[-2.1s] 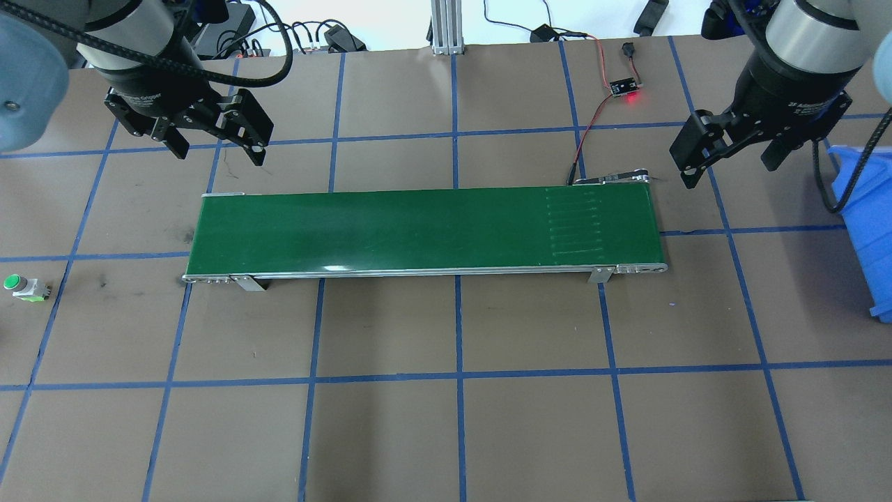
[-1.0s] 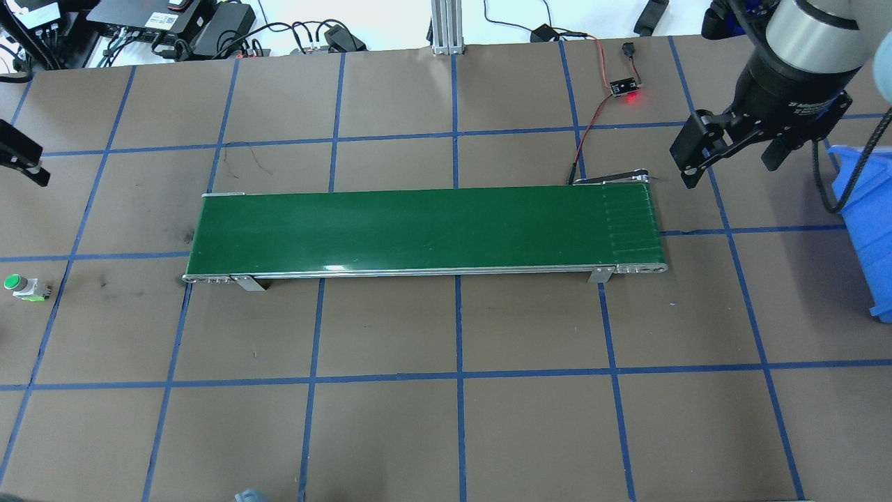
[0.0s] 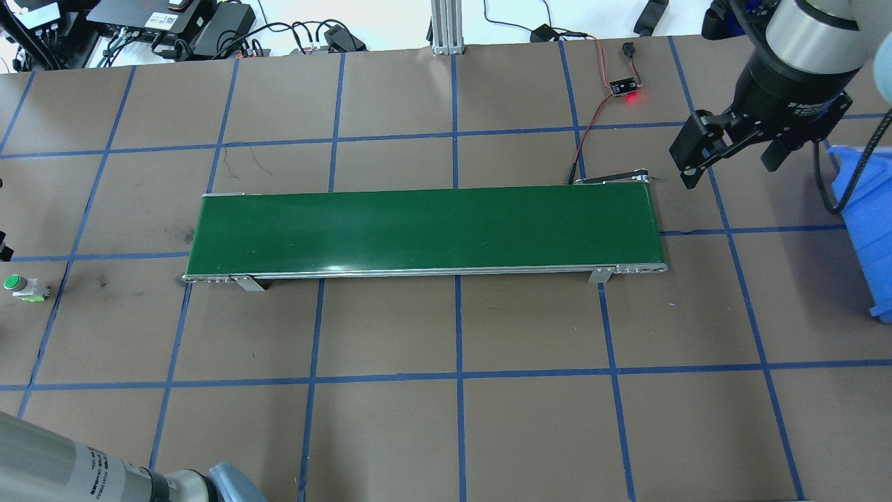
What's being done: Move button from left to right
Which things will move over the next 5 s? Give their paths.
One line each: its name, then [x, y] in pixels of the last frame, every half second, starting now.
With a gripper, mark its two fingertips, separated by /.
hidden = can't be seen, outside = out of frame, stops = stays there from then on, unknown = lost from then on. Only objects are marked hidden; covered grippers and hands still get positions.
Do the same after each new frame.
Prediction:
green-capped push button: [26, 287] [26, 287] [26, 287] [26, 287] [12, 279] [23, 220] [153, 179] [191, 188] [200, 207] [213, 220] [237, 221]
left gripper: [0, 261]/[10, 259] [0, 280]/[38, 276] [6, 290]/[50, 286] [9, 290]/[49, 287] [0, 281]/[35, 280] [14, 222]/[46, 221] [136, 178]/[175, 181] [174, 187]/[212, 189] [185, 205]/[220, 208] [186, 216]/[228, 215] [184, 200]/[240, 198]

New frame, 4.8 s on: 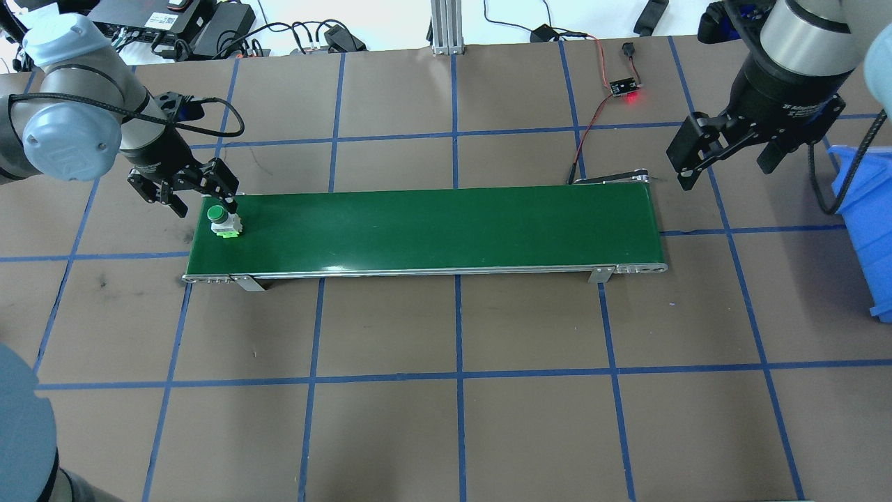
green-capped push button: [224, 222] [253, 220] [280, 220] [308, 219] [335, 219] [362, 217] [391, 216] [419, 216] [445, 215] [473, 215] [503, 213]
left gripper: [183, 215]/[233, 209] [185, 183]/[248, 184] [191, 178]/[255, 180] [188, 177]/[254, 178] stops
right gripper: [686, 188]/[765, 172] [685, 188]/[765, 171] [666, 184]/[740, 169] [635, 182]/[696, 171] [608, 190]/[663, 182] [591, 188]/[647, 186] [590, 190]/[645, 187] [589, 190]/[645, 188] [588, 191]/[644, 190] [585, 191]/[641, 191] [567, 190]/[624, 192]

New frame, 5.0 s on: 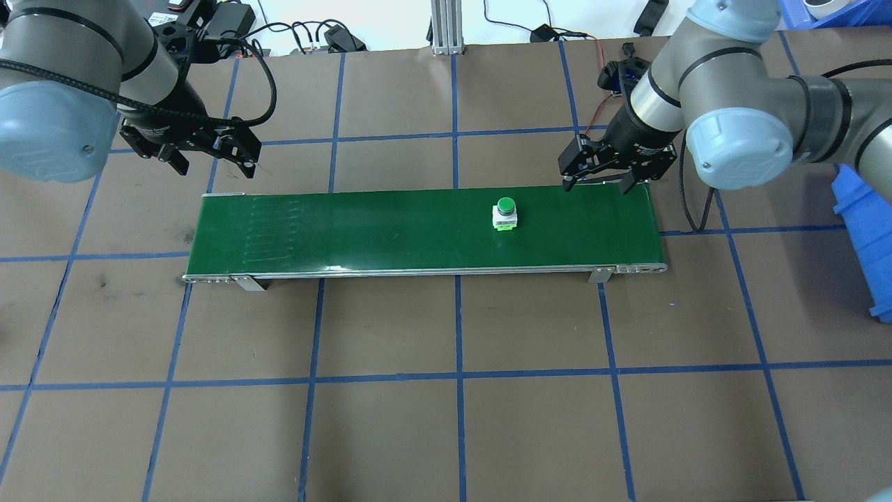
green-capped push button: [505, 213] [531, 213] [553, 213] [574, 210] [656, 164] [791, 151] hidden hidden hidden hidden hidden
right gripper: [566, 190]/[623, 192] [533, 193]/[589, 197] [545, 206]/[586, 206] [559, 212]/[589, 208] [641, 169]/[671, 160] [779, 157]/[805, 147] outside outside outside outside outside

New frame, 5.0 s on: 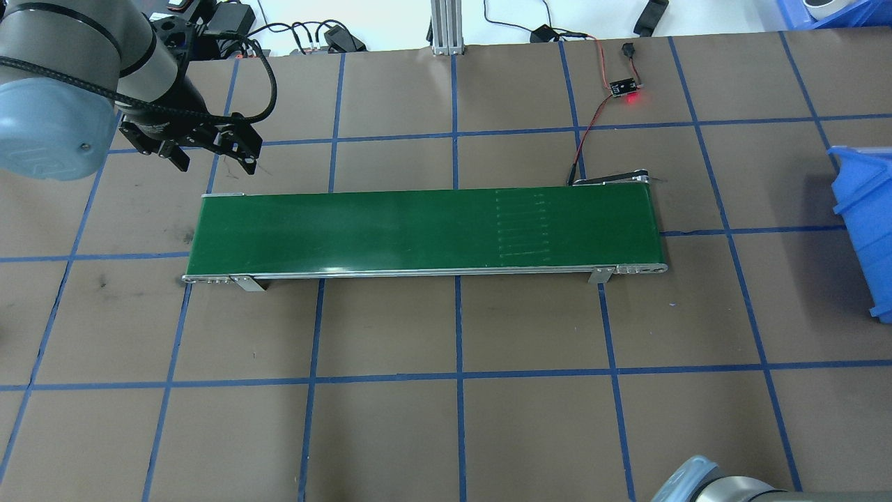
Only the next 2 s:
right gripper: outside outside [750, 182]/[828, 160] [671, 170]/[750, 148] [637, 164]/[716, 142]

